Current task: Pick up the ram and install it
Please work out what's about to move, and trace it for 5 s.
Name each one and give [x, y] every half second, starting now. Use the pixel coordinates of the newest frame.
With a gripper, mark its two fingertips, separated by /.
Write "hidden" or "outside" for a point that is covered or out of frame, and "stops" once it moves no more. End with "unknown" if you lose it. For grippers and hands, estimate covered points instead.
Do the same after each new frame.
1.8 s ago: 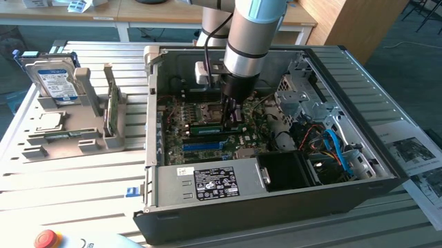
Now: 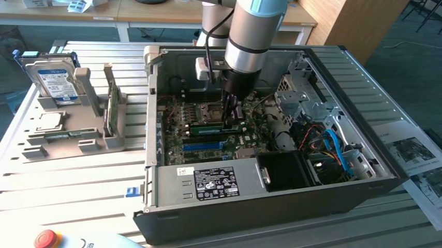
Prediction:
gripper: [224, 122]/[225, 128] [225, 120]/[226, 126] [226, 117]/[227, 123] [227, 114]/[228, 121] [227, 112]/[229, 118] [228, 109]/[230, 116] [229, 107]/[230, 114] [229, 105]/[231, 112] [230, 104]/[232, 110] [230, 102]/[232, 108] [232, 97]/[234, 103]

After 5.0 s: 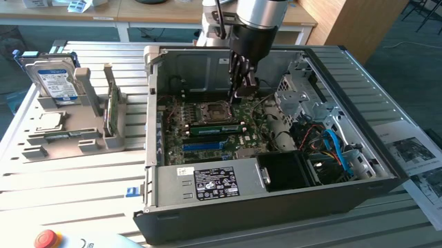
gripper: [232, 97]/[234, 103] [233, 94]/[235, 100] [234, 91]/[236, 97] [235, 88]/[237, 95] [236, 86]/[238, 92] [236, 84]/[238, 90] stops

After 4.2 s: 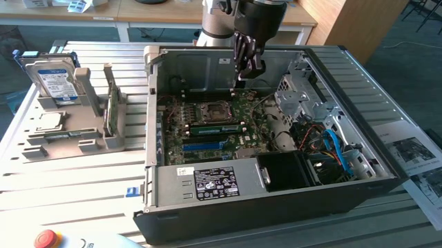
gripper: [237, 86]/[237, 88] [237, 87]/[237, 87] [237, 87]/[237, 87] [238, 87]/[238, 87] [238, 87]/[238, 87] [239, 87]/[239, 87] [239, 87]/[239, 87] [241, 87]/[241, 88] [245, 88]/[246, 88] [249, 88]/[250, 88] [252, 88]/[252, 88]

